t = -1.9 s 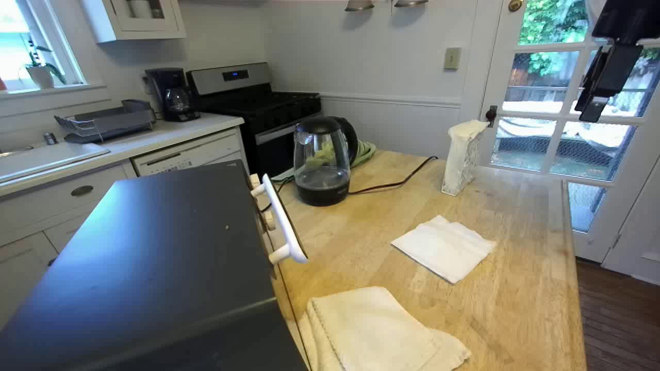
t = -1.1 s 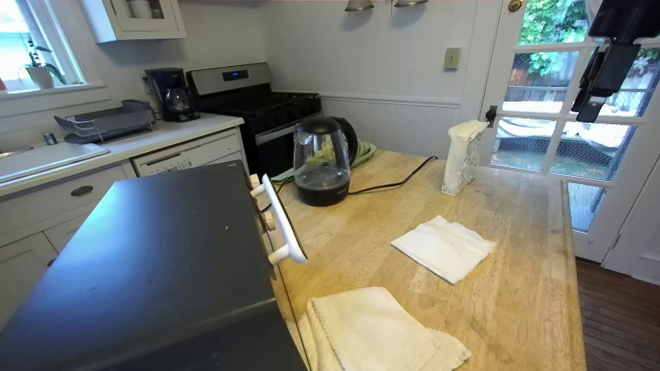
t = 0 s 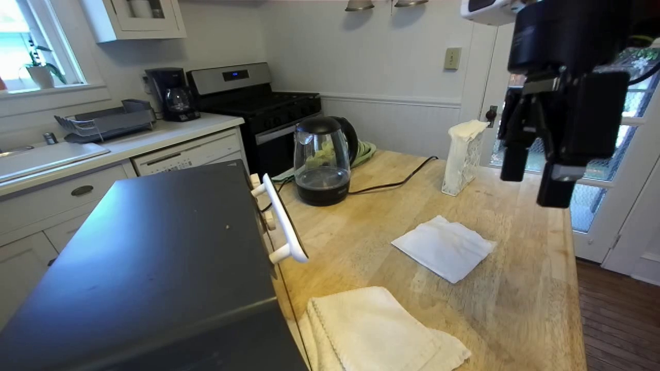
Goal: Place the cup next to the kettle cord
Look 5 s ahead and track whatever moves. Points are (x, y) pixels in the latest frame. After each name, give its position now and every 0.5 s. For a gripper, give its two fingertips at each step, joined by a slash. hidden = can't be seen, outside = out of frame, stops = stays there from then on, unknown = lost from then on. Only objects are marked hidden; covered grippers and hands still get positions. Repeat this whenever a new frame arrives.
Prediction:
gripper: (512, 180)/(548, 204) (480, 198)/(518, 231) (474, 219)/(512, 258) (459, 294)/(504, 365) (441, 359)/outside outside outside outside outside outside outside

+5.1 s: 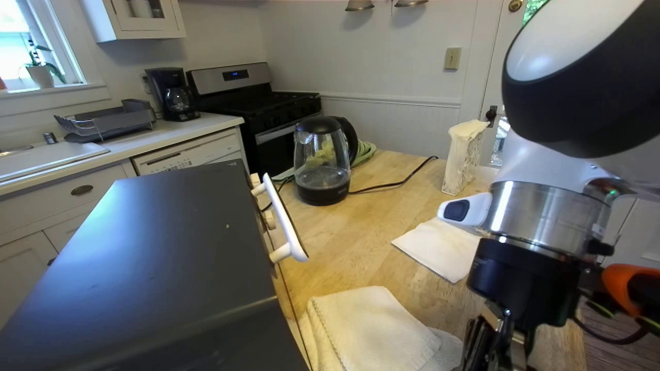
light blue cup: hidden (527, 368) (566, 285) (617, 232) (596, 214) (518, 173) (464, 161) (439, 163) (429, 165) (419, 167) (414, 169)
gripper: outside (513, 352)/(513, 354) (564, 260)/(563, 260) (626, 205)/(625, 205) (616, 200)/(614, 200) (532, 152)/(529, 151) (479, 153)/(477, 152) (453, 153)/(451, 153) (440, 159)/(438, 159) (432, 163)/(431, 163) (427, 165)/(424, 164)

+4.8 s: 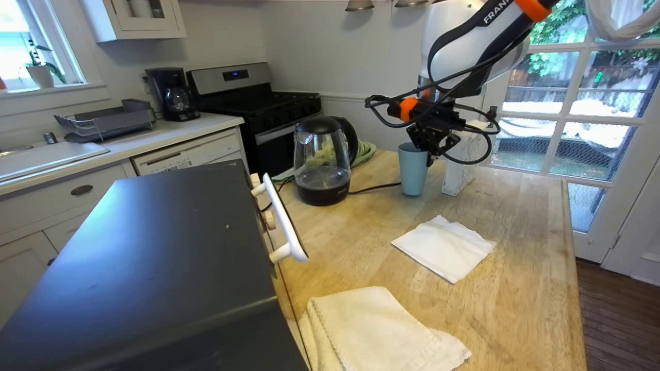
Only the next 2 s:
gripper: (428, 164)/(427, 163) (429, 165)/(417, 160) (438, 147)/(409, 135) (471, 131)/(428, 122) (532, 107)/(485, 107)

